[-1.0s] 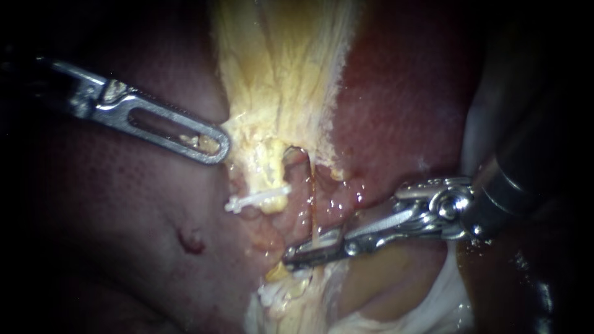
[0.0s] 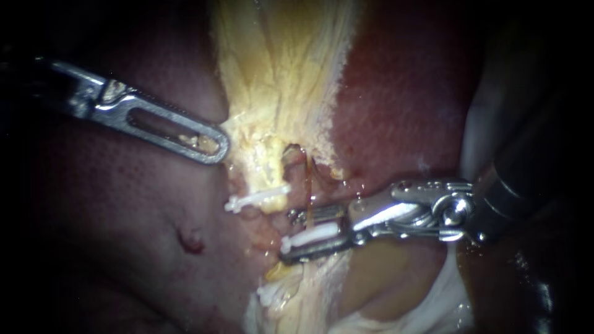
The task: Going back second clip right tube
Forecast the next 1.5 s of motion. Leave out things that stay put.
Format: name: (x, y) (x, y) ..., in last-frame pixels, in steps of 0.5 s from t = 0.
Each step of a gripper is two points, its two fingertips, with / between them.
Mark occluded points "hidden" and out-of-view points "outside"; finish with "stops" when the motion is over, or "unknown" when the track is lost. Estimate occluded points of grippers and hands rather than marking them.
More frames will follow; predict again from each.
right gripper: (290, 216)/(282, 258) (317, 194)/(313, 245) (351, 169)/(352, 224) (364, 158)/(366, 214)

